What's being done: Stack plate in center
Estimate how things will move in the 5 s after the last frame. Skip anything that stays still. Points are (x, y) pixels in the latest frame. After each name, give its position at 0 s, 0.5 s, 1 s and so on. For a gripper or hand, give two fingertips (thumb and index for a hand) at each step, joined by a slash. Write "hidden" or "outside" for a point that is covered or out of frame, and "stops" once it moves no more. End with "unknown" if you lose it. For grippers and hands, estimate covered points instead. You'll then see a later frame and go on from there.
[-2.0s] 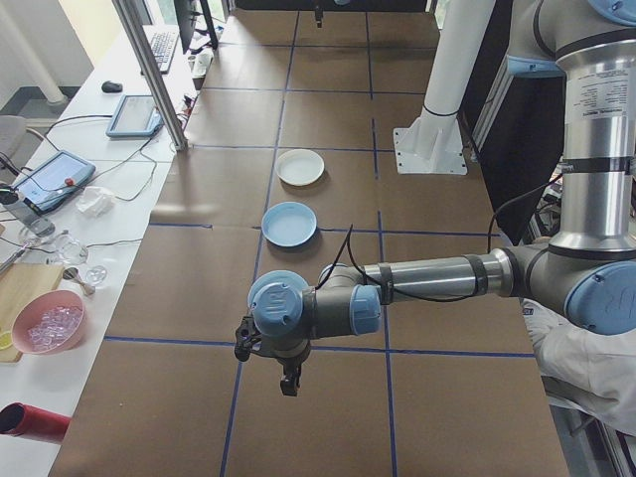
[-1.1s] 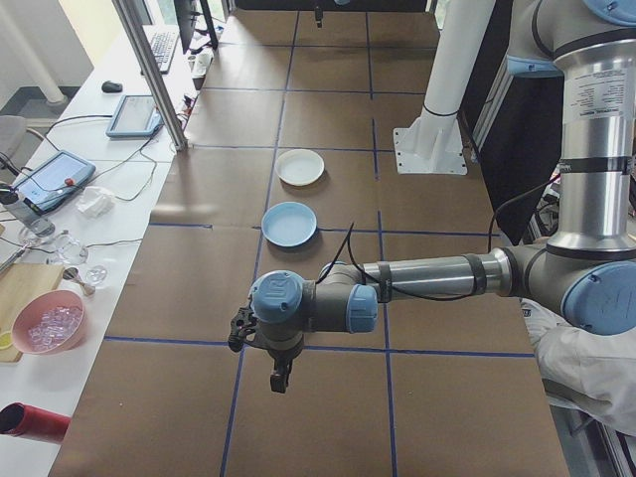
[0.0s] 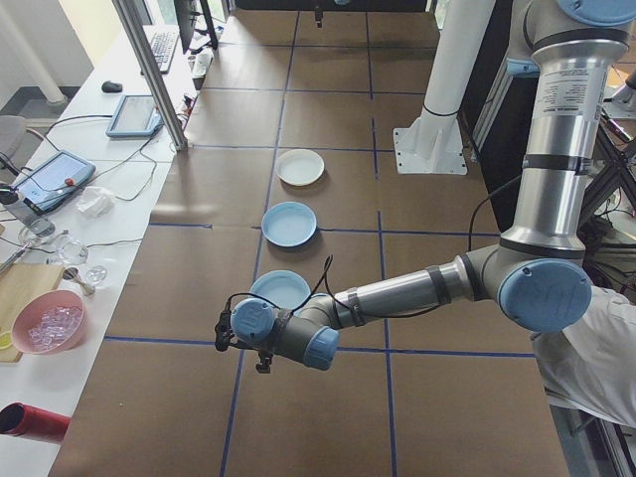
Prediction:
light blue plate: (279, 293) (279, 293) (279, 293) (279, 292) (280, 284) (280, 276) (283, 256) (287, 228) (287, 218) stops
left gripper: (259, 371)/(267, 373) (259, 360)/(267, 361) (259, 348)/(266, 350) (258, 338)/(265, 339) (258, 333)/(265, 334) (258, 327)/(264, 329) (258, 305)/(265, 307) (260, 270)/(267, 271) (262, 253)/(269, 254) (265, 246)/(272, 247) (268, 248)/(274, 249)
hand on the left: outside outside outside outside outside outside outside (563, 273)/(560, 270) (571, 282)/(565, 274) (573, 285)/(567, 275) (569, 279)/(563, 273)
hand on the right: outside outside outside (601, 294)/(597, 287) (589, 286)/(585, 283) (578, 279)/(573, 279) (572, 277)/(567, 277) stops

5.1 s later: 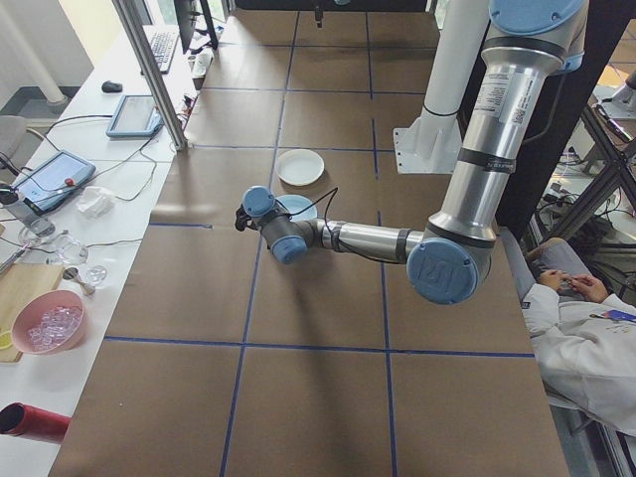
left gripper: (268, 248)/(275, 249) (269, 250)/(276, 251) (270, 252)/(277, 253) (270, 252)/(277, 253) (269, 251)/(276, 252) (268, 251)/(275, 252) (264, 246)/(271, 247) (260, 240)/(267, 241) (270, 212)/(276, 213) (280, 192)/(286, 193) (288, 187)/(294, 188)

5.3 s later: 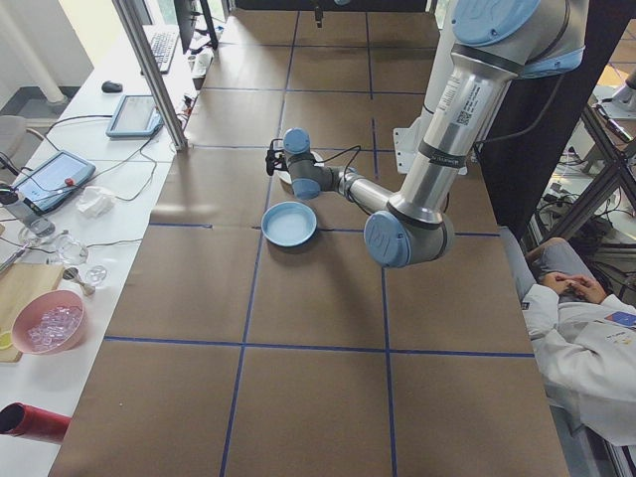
white plate: (299, 167) (298, 165) (297, 163) (295, 165) (284, 189) (280, 208) (282, 216) (283, 218) (284, 220) stops
left gripper: (293, 185)/(299, 186) (292, 183)/(298, 184) (292, 182)/(298, 183) (289, 185)/(295, 186) (275, 213)/(281, 214) (268, 233)/(274, 234) (269, 240)/(275, 241) (270, 241)/(276, 242) (270, 242)/(276, 243) (271, 244)/(277, 245) (268, 253)/(274, 254)

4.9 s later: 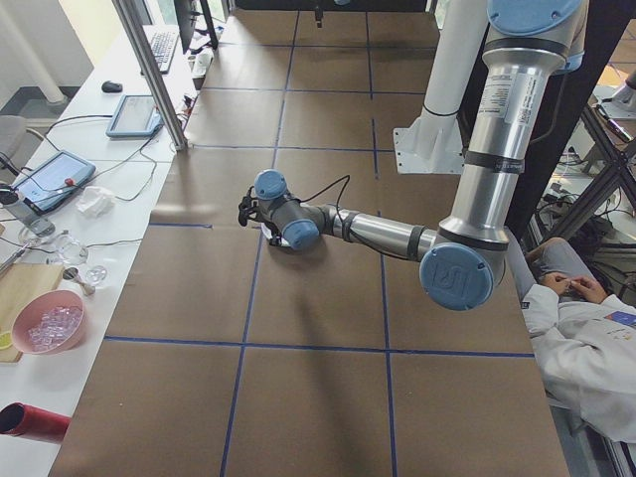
left gripper: (271, 244)/(277, 245) (258, 274)/(265, 275) (245, 304)/(254, 305) (247, 340)/(256, 341) (254, 368)/(264, 369) (259, 370)/(270, 371) (261, 374)/(272, 375) (261, 377)/(272, 378) (262, 380)/(272, 381) stops

